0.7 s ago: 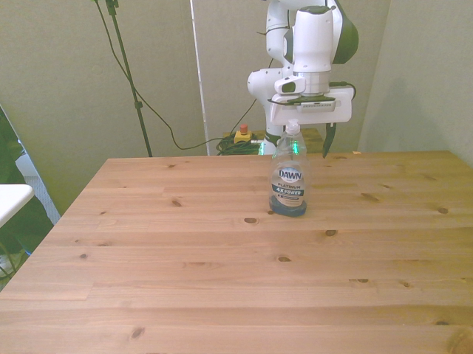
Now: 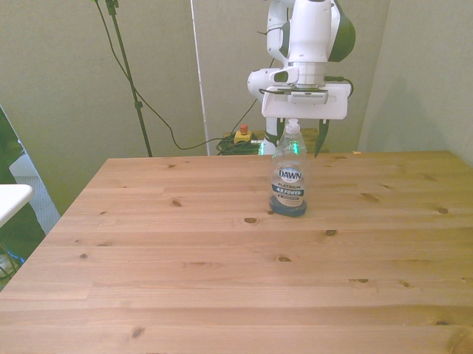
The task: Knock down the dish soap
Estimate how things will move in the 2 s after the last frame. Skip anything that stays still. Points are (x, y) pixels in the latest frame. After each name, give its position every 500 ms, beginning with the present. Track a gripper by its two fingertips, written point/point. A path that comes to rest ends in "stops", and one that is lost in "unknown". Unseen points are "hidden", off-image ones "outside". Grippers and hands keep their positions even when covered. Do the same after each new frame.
clear dish soap bottle: (289, 176) (289, 176) (289, 176) (277, 207) (262, 246)
robot gripper: (276, 155)/(316, 157) (285, 157)/(307, 159) (294, 159)/(298, 160) (274, 183)/(277, 183) (249, 212)/(252, 212)

